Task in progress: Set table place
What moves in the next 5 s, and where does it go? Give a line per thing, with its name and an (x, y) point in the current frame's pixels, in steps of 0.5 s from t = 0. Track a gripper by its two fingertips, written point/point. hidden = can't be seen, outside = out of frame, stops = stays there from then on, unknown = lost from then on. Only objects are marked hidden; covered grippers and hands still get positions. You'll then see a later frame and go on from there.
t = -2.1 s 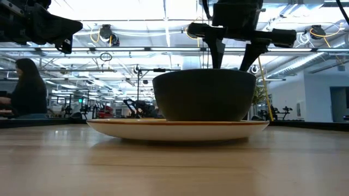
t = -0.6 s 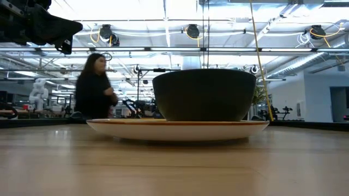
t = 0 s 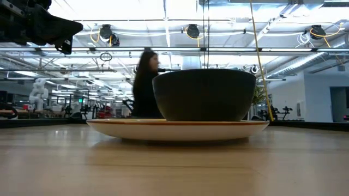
robot's left gripper: (82, 28)/(81, 27) (82, 28)/(81, 27) (82, 28)/(81, 27) (86, 35)/(86, 35) (95, 43)/(95, 43) (97, 45)/(97, 45) (91, 38)/(91, 37) (86, 26)/(86, 26) (86, 27)/(86, 27) (83, 25)/(83, 24) (85, 30)/(85, 29)
robot's right gripper: outside outside (290, 11)/(290, 11) (277, 19)/(277, 19) (266, 43)/(266, 43) (269, 43)/(269, 43) (274, 50)/(274, 50) (279, 33)/(279, 33) (278, 44)/(278, 44) (285, 41)/(285, 41) (285, 43)/(285, 43)

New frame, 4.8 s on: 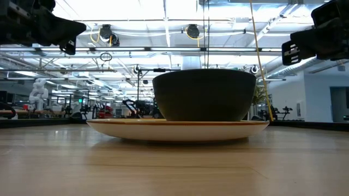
robot's left gripper: (85, 28)/(85, 28) (84, 33)/(83, 33) stops

